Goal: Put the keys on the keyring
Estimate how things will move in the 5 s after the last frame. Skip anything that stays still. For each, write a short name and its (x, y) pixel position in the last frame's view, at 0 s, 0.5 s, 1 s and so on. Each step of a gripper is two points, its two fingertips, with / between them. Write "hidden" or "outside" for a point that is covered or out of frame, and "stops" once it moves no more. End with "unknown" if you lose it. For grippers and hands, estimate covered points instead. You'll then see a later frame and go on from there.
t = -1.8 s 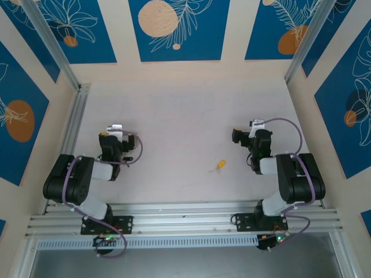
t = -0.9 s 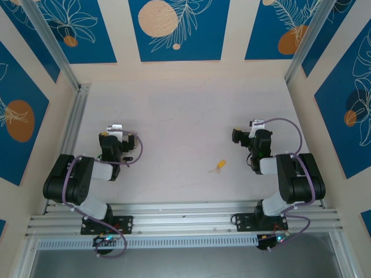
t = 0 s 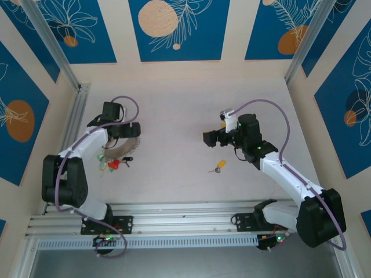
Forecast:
large metal keyring with coloured keys: (120, 149) (120, 149) (120, 149) (120, 149) (120, 149) (122, 149) (123, 148) (137, 145) (151, 156) (161, 183) (181, 173)
robot's left gripper: (117, 131)/(136, 129) (122, 137)/(132, 135) (127, 130)/(132, 129) (128, 130)/(133, 130) (129, 131)/(133, 130) (132, 132)/(133, 131) (135, 131)/(135, 131) (142, 125)/(142, 125) (159, 141)/(159, 141) (166, 161)/(166, 161) (170, 166)/(170, 166)
robot's right gripper: (205, 133)/(221, 125) (191, 144)/(204, 136) (187, 142)/(198, 134) (187, 141)/(199, 132) (188, 141)/(200, 132) (191, 137)/(203, 128) (194, 134)/(206, 125) (196, 137)/(208, 127) (201, 155)/(207, 140) (201, 180)/(199, 169) (183, 173)/(182, 165)

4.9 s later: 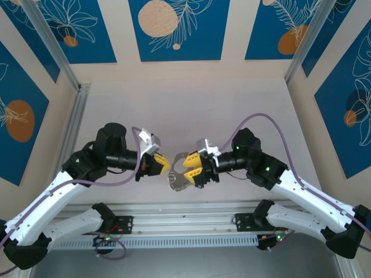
large metal keyring with coloured keys: (181, 172) (180, 178) (182, 182) (186, 186) (179, 187) (174, 185) (177, 185) (177, 183) (178, 194) (178, 181) (179, 175)
robot's left gripper: (169, 166)/(169, 166) (172, 169)/(172, 170) (173, 171)/(173, 171) (173, 171)/(173, 171) (174, 170)/(174, 170) (174, 171)/(175, 171) (175, 171)/(175, 171) (174, 163)/(174, 173) (176, 162)/(176, 173) (177, 161)/(176, 171) (175, 159)/(174, 170)
robot's right gripper: (185, 175)/(183, 166) (177, 174)/(176, 166) (174, 172)/(174, 169) (175, 174)/(174, 170) (177, 173)/(176, 171) (177, 172)/(177, 172) (177, 173)/(177, 172) (182, 173)/(182, 173) (183, 180)/(183, 179) (182, 169)/(182, 169) (185, 164)/(185, 164)

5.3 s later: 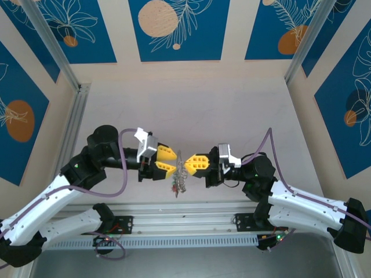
large metal keyring with coloured keys: (180, 175) (184, 182) (181, 169) (178, 169) (180, 172) (180, 191) (180, 185) stops
robot's left gripper: (177, 158)/(176, 169) (180, 159)/(179, 169) (179, 160)/(179, 167) (177, 161)/(177, 161) (180, 165)/(180, 166) (177, 174)/(177, 174) (176, 176)/(176, 176) (177, 176)/(177, 177) (175, 177)/(175, 177) (174, 177)/(174, 178) (178, 177)/(178, 177)
robot's right gripper: (185, 163)/(185, 163) (185, 162)/(185, 162) (184, 162)/(184, 162) (181, 172)/(183, 151) (191, 173)/(193, 158) (189, 177)/(189, 165) (183, 179)/(183, 171) (180, 178)/(179, 173) (180, 180)/(179, 172) (178, 178)/(177, 172) (182, 179)/(182, 170)

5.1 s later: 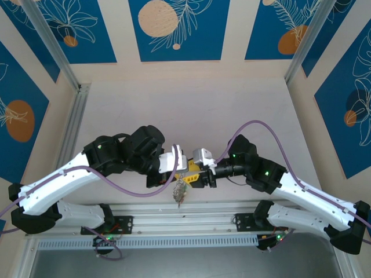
large metal keyring with coloured keys: (181, 188) (179, 193) (181, 186) (182, 190) (183, 191) (185, 190) (186, 188) (185, 184) (185, 183) (187, 155) (185, 146)
robot's left gripper: (178, 177)/(178, 177) (178, 176)/(178, 177) (178, 175)/(178, 178) (172, 173)/(172, 181) (179, 174)/(179, 181) (181, 172)/(181, 178) (183, 172)/(182, 179) (185, 175)/(185, 176) (185, 167)/(185, 167) (186, 140)/(186, 140) (179, 132)/(179, 132)
robot's right gripper: (182, 179)/(182, 171) (180, 179)/(180, 172) (181, 176)/(181, 176) (184, 179)/(184, 179) (188, 177)/(188, 177) (188, 175)/(188, 174) (188, 175)/(188, 175) (188, 174)/(188, 174) (187, 169)/(190, 146) (197, 149)/(207, 133) (210, 149)/(221, 144)

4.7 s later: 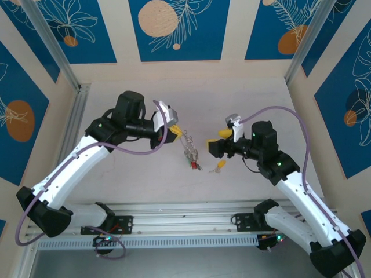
large metal keyring with coloured keys: (190, 151) (182, 144) (183, 143) (184, 143) (179, 151) (180, 147) (173, 147) (176, 144) (179, 141) (178, 144) (177, 149)
key with yellow tag: (219, 167) (219, 167) (219, 167) (219, 167) (218, 167) (215, 163) (206, 153) (192, 147) (187, 140) (182, 139) (181, 137)
robot's left gripper: (181, 134)/(181, 134) (179, 132)/(179, 133) (177, 132)/(177, 132) (175, 130)/(175, 130) (175, 133)/(175, 133) (174, 134)/(174, 135) (170, 130)/(171, 131) (171, 126)/(171, 126) (172, 127)/(172, 127) (173, 129)/(173, 129) (174, 132)/(174, 132)
robot's right gripper: (206, 142)/(218, 133) (213, 156)/(223, 155) (213, 167)/(223, 168) (213, 167)/(219, 168) (216, 168)/(216, 168) (215, 162)/(215, 162) (207, 155)/(207, 155) (194, 144)/(194, 144) (188, 140)/(188, 140) (183, 136)/(183, 136) (182, 134)/(182, 134)

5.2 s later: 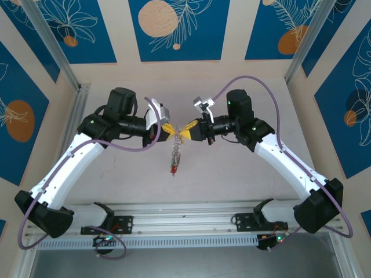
large metal keyring with coloured keys: (176, 151) (177, 151) (177, 151) (178, 150) (179, 149) (175, 157) (177, 149) (173, 156) (174, 158) (176, 149) (170, 156)
key with yellow tag: (181, 137) (181, 137) (181, 137) (181, 137) (180, 138) (178, 142) (178, 142) (174, 142) (178, 144) (177, 142) (179, 138)
robot's right gripper: (182, 133)/(182, 133) (182, 132)/(182, 132) (183, 131)/(183, 131) (185, 131)/(185, 130) (192, 139)/(192, 129) (192, 142)/(190, 131) (181, 143)/(180, 134) (178, 138)/(178, 136) (180, 139)/(180, 139) (179, 140)/(179, 139) (178, 136)/(177, 136)

